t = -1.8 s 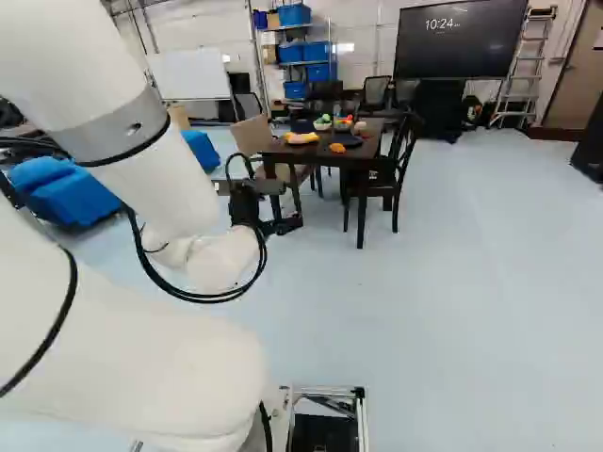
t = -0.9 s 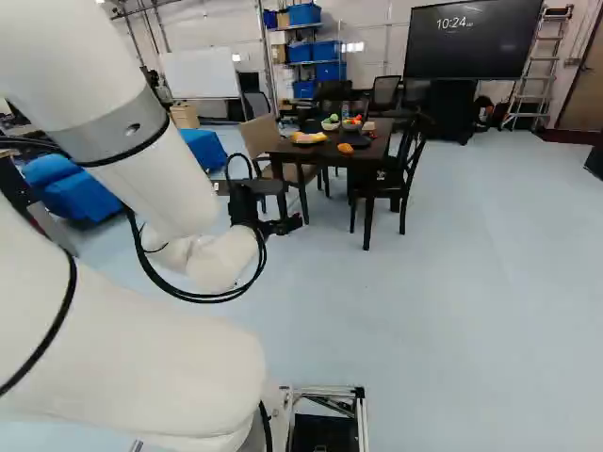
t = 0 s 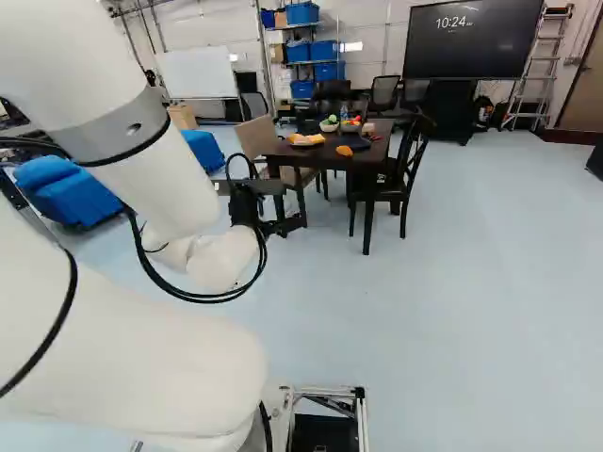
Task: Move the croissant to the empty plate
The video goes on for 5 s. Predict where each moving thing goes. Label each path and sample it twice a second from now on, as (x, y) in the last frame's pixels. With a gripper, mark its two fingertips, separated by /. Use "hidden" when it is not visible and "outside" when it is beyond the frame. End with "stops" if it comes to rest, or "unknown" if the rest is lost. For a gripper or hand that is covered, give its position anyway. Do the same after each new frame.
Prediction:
golden croissant: (344, 151) (343, 155) (342, 160) (340, 166) (338, 173) (335, 182) (317, 190) (295, 201) (276, 213) (266, 223) (264, 226)

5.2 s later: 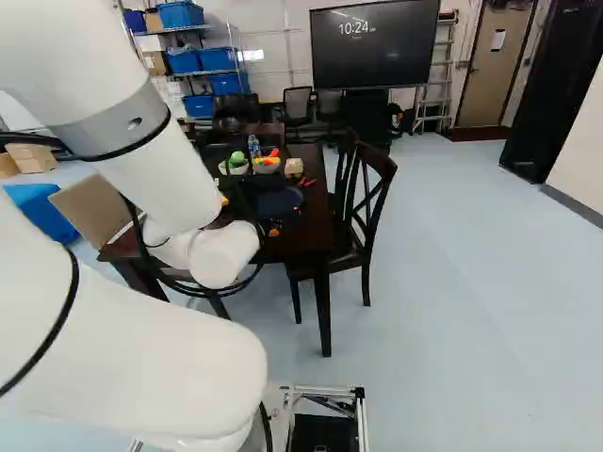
black gripper with orange fingertips: (251, 209)/(296, 208) (251, 197)/(296, 196) (249, 191)/(294, 190) (247, 195)/(292, 193) (244, 203)/(289, 201) (242, 212)/(287, 209) (242, 218)/(285, 211) (241, 229)/(285, 215) (242, 237)/(284, 219) (246, 237)/(286, 217) (248, 233)/(285, 211)

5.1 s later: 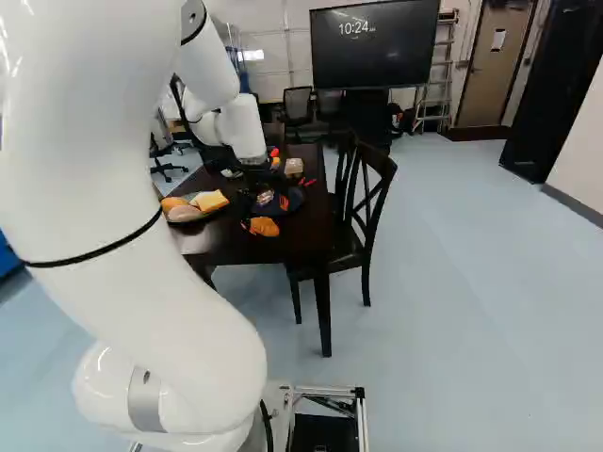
black gripper with orange fingertips: (249, 232)/(285, 210) (250, 225)/(283, 202) (248, 225)/(280, 202) (247, 226)/(277, 202) (246, 229)/(277, 206) (247, 234)/(277, 211) (248, 237)/(277, 213) (248, 239)/(278, 217) (249, 240)/(277, 219) stops

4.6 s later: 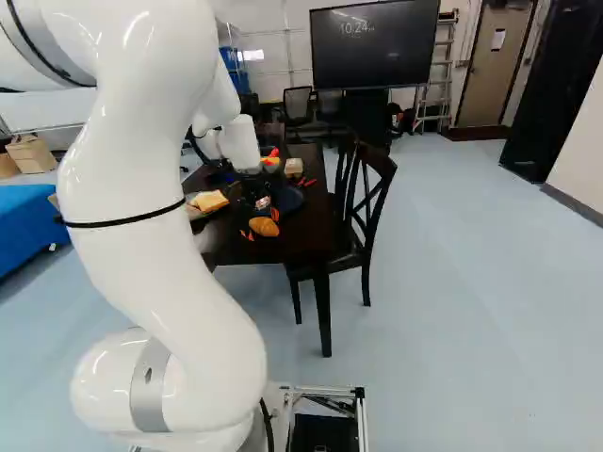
black gripper with orange fingertips: (251, 240)/(276, 221) (253, 237)/(275, 221) (255, 235)/(274, 221) (256, 234)/(273, 221) (256, 234)/(273, 221) (257, 233)/(273, 221) (258, 232)/(273, 220) (258, 232)/(273, 220) (258, 232)/(273, 220) (257, 230)/(273, 219) (254, 227)/(271, 215)

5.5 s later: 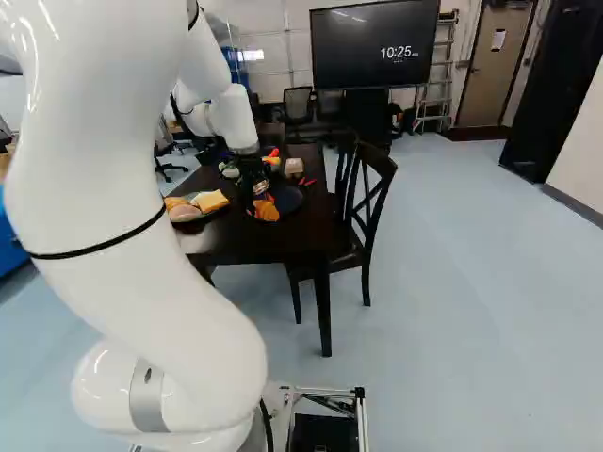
golden croissant: (266, 210) (272, 201) (275, 194) (277, 191) (281, 189) (285, 187) (285, 195) stops
black gripper with orange fingertips: (256, 218)/(272, 205) (263, 207)/(280, 195) (266, 200)/(284, 189) (268, 196)/(286, 186) (273, 194)/(289, 185) (277, 192)/(293, 184) (278, 199)/(293, 191) (274, 201)/(296, 191) (269, 199)/(299, 187) (268, 192)/(298, 178) (267, 185)/(297, 169)

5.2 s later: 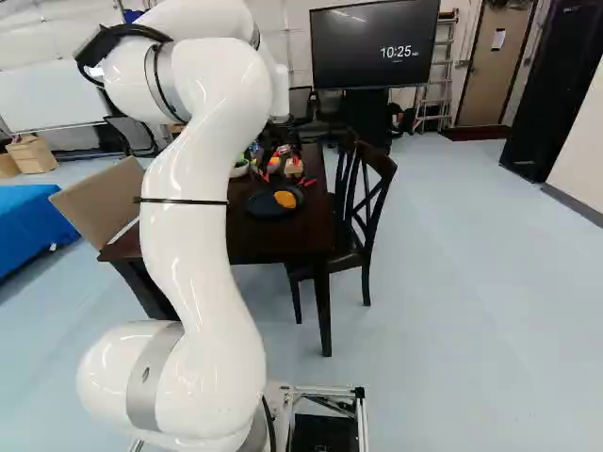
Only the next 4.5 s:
black gripper with orange fingertips: (267, 182)/(297, 166) (261, 172)/(294, 160) (257, 165)/(293, 155) (256, 164)/(292, 153) (256, 166)/(294, 154) (257, 170)/(296, 157) (258, 177)/(299, 161) (262, 183)/(300, 168) (265, 190)/(302, 176) (264, 198)/(305, 188)

